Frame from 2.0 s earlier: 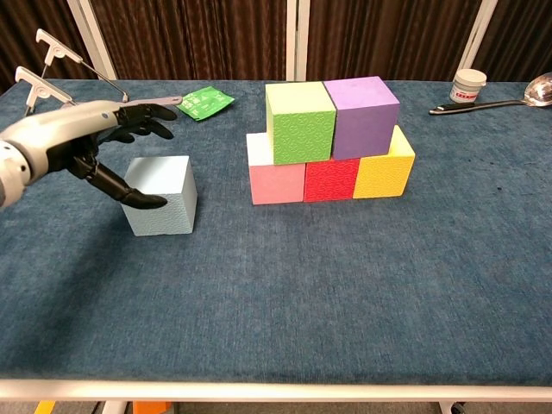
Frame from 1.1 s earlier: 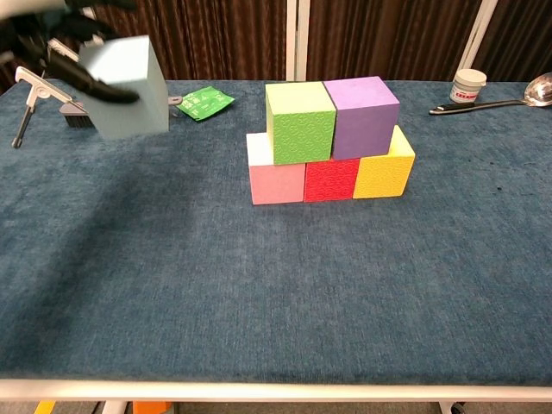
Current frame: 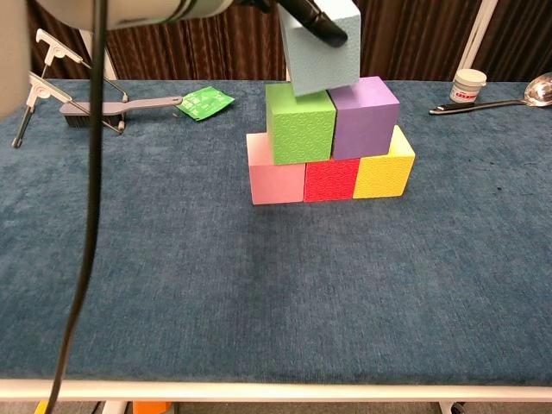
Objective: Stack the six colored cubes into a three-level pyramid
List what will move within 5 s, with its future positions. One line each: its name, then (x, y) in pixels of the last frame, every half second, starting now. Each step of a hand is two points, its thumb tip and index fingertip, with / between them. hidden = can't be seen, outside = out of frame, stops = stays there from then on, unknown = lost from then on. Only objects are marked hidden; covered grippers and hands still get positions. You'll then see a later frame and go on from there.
light blue cube: (321, 44) (332, 57) (333, 60) (333, 60) (333, 60) (333, 60) (333, 60) (333, 60) (334, 48) (336, 41) (339, 41)
left robot hand: (346, 40)/(338, 0) (356, 54)/(343, 0) (343, 38)/(328, 0) outside (13, 97)/(9, 47) outside outside outside outside outside outside
right robot hand: outside outside outside outside (420, 6)/(397, 0) (365, 72)/(332, 1) (347, 67)/(325, 16) (334, 63)/(324, 24) (330, 50)/(324, 13) (334, 43)/(324, 4) (340, 43)/(323, 4)

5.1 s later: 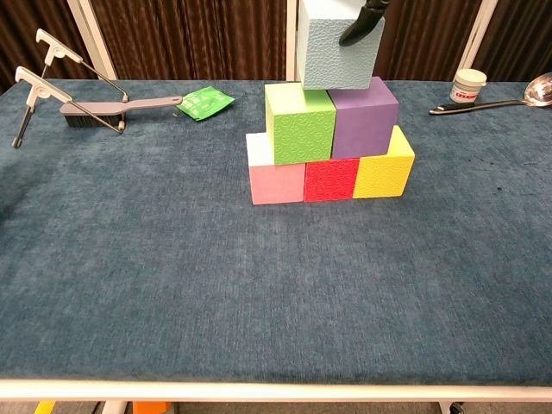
light blue cube: (340, 41) (340, 40) (341, 43) (343, 51) (338, 57) (333, 61) stops
right robot hand: (341, 43)/(323, 4) (343, 43)/(321, 4) (345, 46)/(321, 6) (349, 53)/(323, 13) (344, 58)/(318, 19) (338, 62)/(313, 23) (338, 65)/(308, 23) (345, 64)/(305, 11) outside outside outside

